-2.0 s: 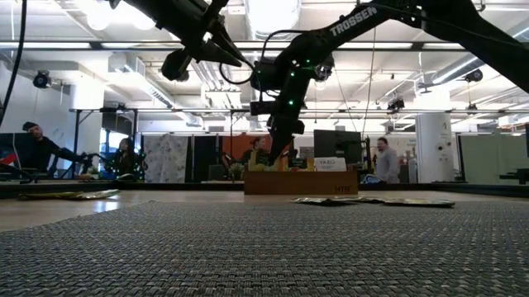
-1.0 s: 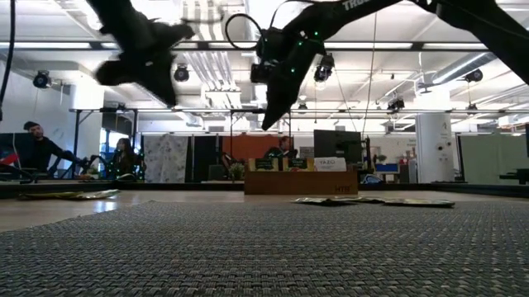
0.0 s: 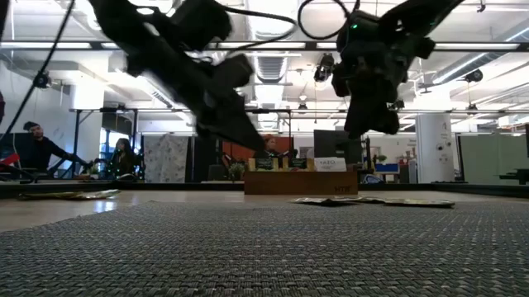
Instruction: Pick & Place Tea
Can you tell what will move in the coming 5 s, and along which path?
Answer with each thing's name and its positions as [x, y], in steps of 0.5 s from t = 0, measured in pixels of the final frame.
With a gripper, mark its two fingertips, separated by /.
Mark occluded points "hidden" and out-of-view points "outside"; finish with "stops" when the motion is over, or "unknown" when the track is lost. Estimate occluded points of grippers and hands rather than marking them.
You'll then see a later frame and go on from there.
green tea packet: [325, 201] [325, 201] [323, 201] [321, 200] [320, 199] [322, 198] [320, 193] [312, 169] [316, 139] [318, 126] [313, 123]
green tea packet: [418, 203] [418, 203] [415, 203] [411, 203] [408, 203] [408, 203] [405, 203] stops
robot's left gripper: [259, 147]/[261, 146] [301, 167]/[302, 167] [297, 200]/[297, 200] [295, 201]/[295, 201] [294, 202]/[294, 202] [285, 209]/[286, 209] [282, 212]/[284, 212] [284, 182]/[286, 181] [293, 122]/[294, 120] [300, 91]/[301, 90] [293, 95]/[294, 95]
robot's right gripper: [346, 132]/[349, 138] [357, 151]/[367, 163] [357, 181]/[374, 195] [319, 183]/[336, 196] [341, 196]/[353, 204] [336, 184]/[355, 198] [325, 194]/[339, 204] [331, 168]/[331, 168] [348, 131]/[348, 131] [323, 108]/[323, 108] [325, 107]/[325, 107]

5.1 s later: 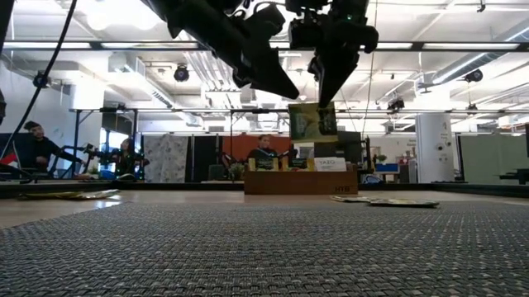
green tea packet: [312, 122] [315, 151] [318, 179] [319, 196] [319, 197] [319, 197] [317, 191] [310, 151] [284, 141] [263, 150] [265, 170]
robot's left gripper: [295, 95]/[296, 94] [289, 107]/[291, 106] [282, 120]/[283, 119] [291, 149]/[292, 149] [294, 186]/[295, 185] [295, 195]/[296, 194] [296, 198]/[298, 197] [287, 180]/[288, 179] [228, 103]/[230, 102] [199, 99]/[201, 97] [197, 101]/[200, 98]
robot's right gripper: [323, 107]/[323, 107] [309, 94]/[309, 94] [304, 89]/[304, 89] [347, 145]/[344, 146] [343, 181]/[332, 175] [333, 203]/[322, 193] [322, 200]/[313, 189] [308, 152]/[307, 152] [290, 128]/[290, 128] [263, 141]/[263, 141] [266, 165]/[266, 165]

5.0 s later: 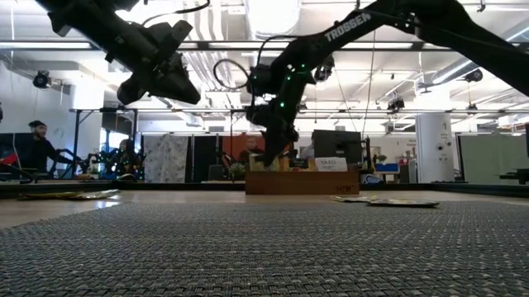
green tea packet: [355, 199] [355, 199] [355, 199] [355, 199] [355, 199] [355, 199] [367, 197] [371, 196] [365, 192] [323, 152] [286, 146]
robot's left gripper: [197, 101]/[200, 98] [197, 102]/[199, 100] [177, 127]/[179, 125] [215, 136]/[216, 134] [304, 145]/[305, 143] [325, 192]/[326, 191] [340, 193]/[342, 192] [342, 209]/[344, 208] [340, 200]/[342, 200] [299, 142]/[301, 141] [230, 96]/[232, 93]
robot's right gripper: [266, 165]/[266, 165] [270, 165]/[272, 164] [282, 129]/[283, 129] [344, 130]/[346, 133] [382, 170]/[391, 175] [384, 190]/[395, 196] [381, 192]/[392, 199] [375, 195]/[385, 202] [361, 186]/[361, 186] [324, 134]/[324, 134] [282, 136]/[282, 136]

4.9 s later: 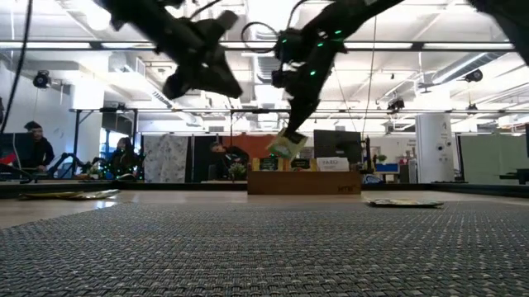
green tea packet: [287, 144] [280, 154] [274, 164] [269, 173] stops
green tea packet: [405, 203] [405, 203] [405, 203] [405, 203] [405, 203] [405, 203] [405, 203] [405, 203] [405, 203] [404, 203] [355, 201]
robot's left gripper: [241, 96]/[244, 94] [214, 92]/[216, 89] [213, 91]/[215, 88] [213, 91]/[215, 89] [210, 95]/[212, 92] [180, 108]/[183, 106] [109, 150]/[111, 148] [154, 147]/[157, 144] [194, 153]/[195, 150] [214, 195]/[216, 192] [218, 204]/[219, 201]
robot's right gripper: [289, 133]/[289, 133] [267, 143]/[267, 143] [269, 150]/[269, 150] [271, 165]/[271, 165] [266, 160]/[265, 158] [265, 141]/[264, 137] [255, 122]/[257, 123] [271, 130]/[271, 135] [334, 137]/[337, 143] [415, 179]/[413, 184] [369, 199]/[367, 202]

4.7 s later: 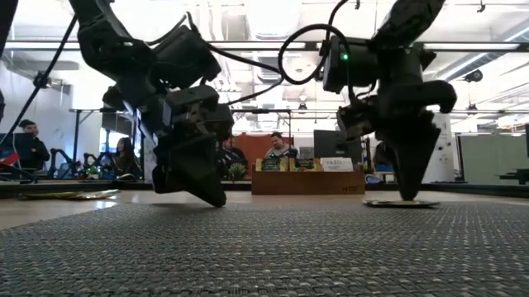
green tea packet: [401, 203] [324, 200] [281, 199] [281, 199] [278, 197] [274, 194] [271, 191] [267, 169] [264, 124] [273, 140] [272, 155]
robot's left gripper: [217, 206]/[219, 203] [218, 203]/[220, 200] [254, 154]/[255, 151] [238, 164]/[241, 160] [241, 184]/[251, 176] [250, 183]/[260, 174] [257, 193]/[267, 182] [266, 176]/[268, 174] [262, 111]/[262, 111] [272, 132]/[272, 132] [256, 156]/[256, 156]
robot's right gripper: [413, 196]/[409, 200] [334, 199]/[336, 201] [279, 160]/[283, 164] [307, 188]/[310, 191] [304, 202]/[307, 204] [298, 202]/[301, 204] [290, 199]/[292, 201] [286, 189]/[289, 191] [322, 136]/[325, 138] [339, 137]/[343, 139] [345, 144]/[348, 146]

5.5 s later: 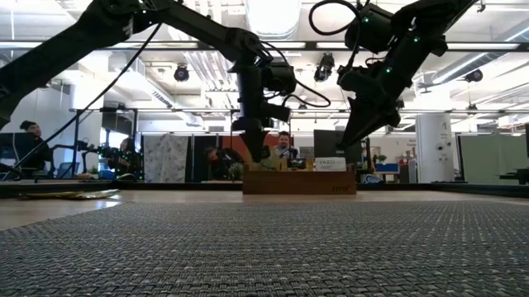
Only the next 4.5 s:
yellow tea packet: [92, 195] [92, 195] [92, 195] [92, 195] [92, 195] [122, 196] [173, 195] [191, 194] [211, 194] [219, 196]
robot's left gripper: [257, 159]/[257, 159] [261, 154]/[260, 155] [263, 116]/[263, 117] [210, 130]/[211, 131] [98, 166]/[104, 167] [104, 202]/[110, 203] [205, 173]/[210, 169] [160, 192]/[166, 191] [195, 190]/[202, 187] [181, 190]/[187, 188]
robot's right gripper: [344, 144]/[347, 145] [344, 144]/[346, 145] [345, 145]/[347, 147] [347, 147]/[349, 148] [341, 143]/[344, 145] [340, 142]/[343, 145] [340, 142]/[343, 144] [319, 141]/[322, 145] [271, 156]/[276, 161] [256, 155]/[259, 160]

